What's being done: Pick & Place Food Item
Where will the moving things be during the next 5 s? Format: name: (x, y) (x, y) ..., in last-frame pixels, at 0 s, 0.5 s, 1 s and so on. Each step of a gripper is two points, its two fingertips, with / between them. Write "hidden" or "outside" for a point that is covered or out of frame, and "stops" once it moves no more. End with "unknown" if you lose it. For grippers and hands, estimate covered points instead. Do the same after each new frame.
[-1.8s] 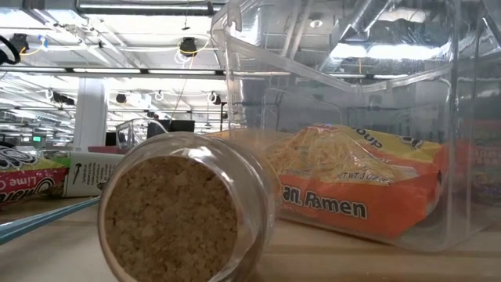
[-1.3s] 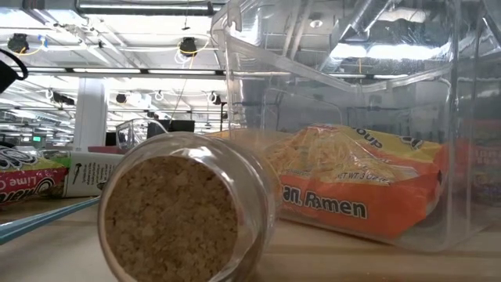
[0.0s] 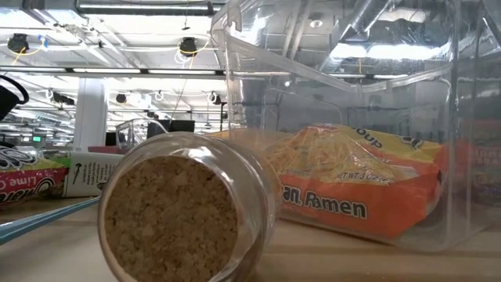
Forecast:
blue plastic utensil: hidden hidden (49, 53) (103, 52) (195, 49) hidden (200, 113) hidden hidden hidden hidden
robot's left gripper: outside outside outside (141, 29)/(141, 29) (202, 28)/(202, 28) (232, 65)/(232, 65) (215, 101)/(215, 101) (194, 127)/(194, 127) (195, 143)/(195, 143) stops
robot's right gripper: outside outside outside outside outside/(425, 1) outside/(416, 4) stops

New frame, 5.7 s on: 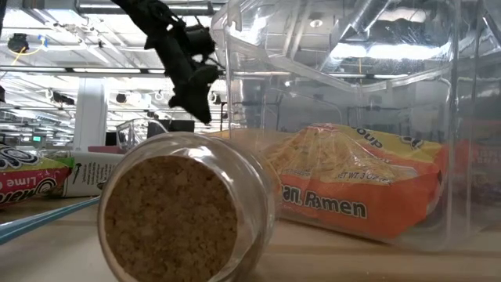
lime chili shrimp ramen packet: (43, 163) (43, 163) (43, 163) (43, 163) (43, 163) (43, 163) (43, 163) (46, 162) (53, 161) (111, 110) (169, 59)
robot's left gripper: (207, 120)/(210, 118) (211, 81)/(213, 79) (214, 76)/(215, 72) (134, 68)/(130, 60) (54, 84)/(43, 78) (46, 136)/(32, 132) (40, 151)/(18, 147) (33, 160)/(24, 158) (17, 151)/(16, 151) (56, 77)/(56, 77) (148, 20)/(148, 20)

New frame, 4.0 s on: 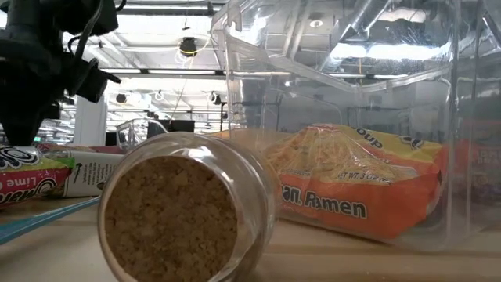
lime chili shrimp ramen packet: (53, 161) (111, 110) (169, 59) (227, 25) (266, 18) (274, 16) (274, 16) (274, 14) (276, 11) (280, 8) (293, 5)
robot's left gripper: (17, 151)/(16, 151) (56, 77)/(56, 77) (148, 20)/(148, 20) (221, 23)/(221, 23) (244, 13)/(244, 13) outside outside outside outside outside outside
robot's right gripper: outside/(416, 4) (410, 0)/(415, 4) (409, 1)/(414, 5) outside outside outside outside/(267, 2) outside/(267, 3) outside outside outside

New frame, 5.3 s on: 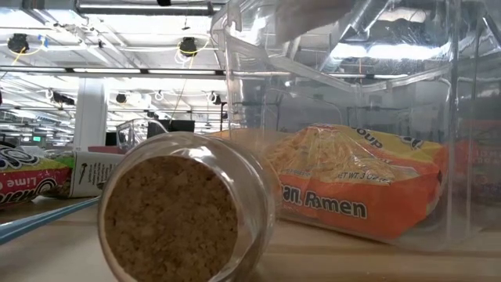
lime chili shrimp ramen packet: (309, 4) (348, 2) (376, 23) (383, 49) (389, 66) (394, 79) (399, 88) (403, 102) (409, 118) (416, 123) (419, 127)
robot's right gripper: outside outside outside (367, 27)/(367, 27) (375, 31)/(375, 31) (365, 49)/(365, 49) (403, 56)/(403, 56) (408, 68)/(408, 68) (421, 88)/(423, 89) (404, 49)/(414, 57) (405, 37)/(406, 38)

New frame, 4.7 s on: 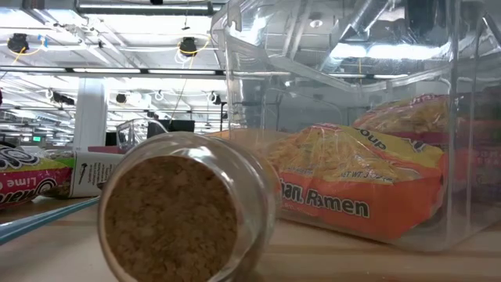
robot's right gripper: (402, 33)/(410, 42) (410, 59)/(410, 59) (420, 116)/(420, 116) (402, 100)/(402, 100) (389, 8)/(390, 9) outside/(452, 4) outside outside outside outside outside

